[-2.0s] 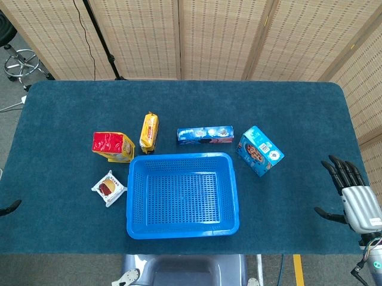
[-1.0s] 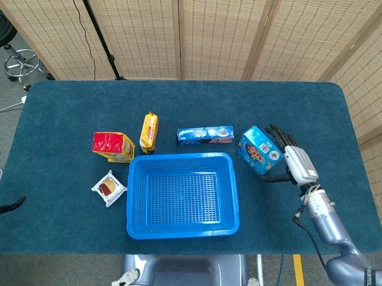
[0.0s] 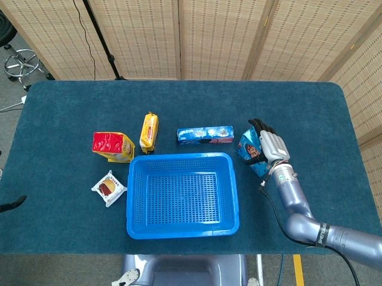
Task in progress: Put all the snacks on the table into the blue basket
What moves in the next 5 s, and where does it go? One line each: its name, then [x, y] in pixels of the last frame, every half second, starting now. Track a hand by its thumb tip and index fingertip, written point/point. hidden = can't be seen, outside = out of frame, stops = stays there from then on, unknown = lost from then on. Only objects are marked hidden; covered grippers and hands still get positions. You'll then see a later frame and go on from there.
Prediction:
light blue cookie box: [260, 151] [259, 151] [247, 154] [216, 168] [196, 201] [187, 222] [183, 216] stops
left robot hand: [26, 196]/[1, 152] [26, 196]/[1, 152] [27, 198]/[2, 153] [29, 199]/[5, 154] [28, 199]/[4, 154] [28, 200]/[4, 155] [30, 200]/[7, 155] [39, 201]/[25, 157] [69, 207]/[76, 166] [97, 209]/[114, 173] [107, 206]/[130, 171]
right robot hand: [244, 161]/[249, 121] [247, 154]/[254, 126] [239, 156]/[245, 132] [212, 177]/[211, 149] [191, 212]/[183, 186] [184, 234]/[169, 205] [193, 225]/[170, 181] [230, 202]/[214, 158] [292, 214]/[286, 169] [310, 216]/[315, 169] [316, 212]/[325, 165]

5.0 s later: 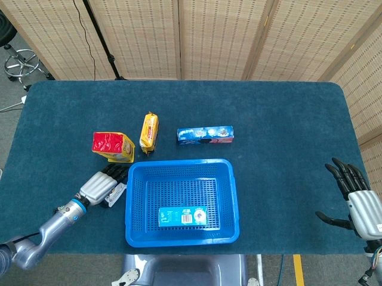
small white cake packet: [110, 189] [106, 189] [99, 188] [129, 195] [159, 200] stops
red and yellow Lipo bag: [114, 147] [114, 147] [114, 147] [114, 147] [114, 147] [114, 147] [114, 147] [115, 152] [131, 163] [152, 183] [173, 185]
left robot hand: [107, 206]/[130, 171] [112, 202]/[121, 184] [104, 200]/[116, 179] [133, 205]/[148, 180] [154, 196]/[170, 155] [105, 170]/[113, 128] [105, 166]/[114, 125] [109, 164]/[117, 137] [119, 178]/[129, 149] [138, 197]/[152, 167] [132, 194]/[139, 157]
right robot hand: [316, 212]/[325, 165] [316, 213]/[326, 164] [314, 214]/[323, 166] [313, 215]/[323, 166] [313, 215]/[322, 167] [309, 217]/[316, 169] [307, 217]/[313, 170] [306, 218]/[312, 170] [307, 218]/[314, 169] [308, 217]/[315, 169] [305, 208]/[310, 160]

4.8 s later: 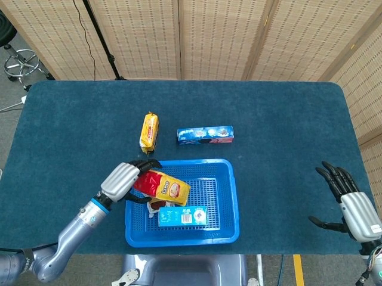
red and yellow Lipo bag: [162, 187] [189, 181] [201, 178] stops
long blue Oreo box: [205, 135] [205, 135] [205, 135] [205, 135] [205, 135] [205, 135] [204, 135] [204, 120] [196, 129] [189, 163] [190, 188]
left robot hand: [151, 199]/[162, 167] [103, 185]/[104, 143] [63, 185]/[51, 139] [45, 189]/[26, 144] [41, 189]/[21, 145] [39, 187]/[18, 143] [40, 185]/[18, 141] [42, 186]/[23, 142] [45, 187]/[27, 143] stops
right robot hand: [309, 217]/[316, 168] [299, 194]/[301, 147] [269, 168]/[264, 123] [237, 152]/[227, 110] [222, 146]/[211, 107] [215, 150]/[207, 115] [212, 148]/[207, 122] [211, 132]/[210, 110] [206, 140]/[201, 117] [206, 172]/[194, 149] [212, 194]/[195, 171]

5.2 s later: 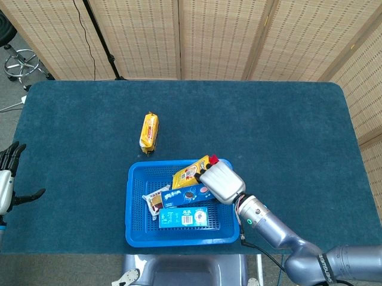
long blue Oreo box: [192, 194] [192, 206] stops
yellow biscuit pack: [149, 133] [149, 133] [149, 133] [149, 133] [149, 133] [149, 133] [149, 133] [151, 133] [151, 130] [150, 135] [147, 177]
left robot hand: [45, 189]/[26, 145] [48, 190]/[31, 145] [66, 181]/[59, 136] [91, 165]/[97, 123] [114, 157]/[128, 120] [116, 144]/[138, 114] [144, 143]/[167, 122] [146, 146]/[172, 128] [147, 142]/[164, 131] [142, 149]/[160, 136] [136, 190]/[155, 179]
right robot hand: [214, 199]/[196, 177] [214, 201]/[189, 160] [257, 187]/[245, 143] [298, 197]/[303, 152] [306, 195]/[317, 150] [308, 194]/[319, 149] [311, 191]/[324, 147] [314, 190]/[329, 145] [312, 192]/[326, 146] [309, 194]/[322, 148] [307, 194]/[319, 149]

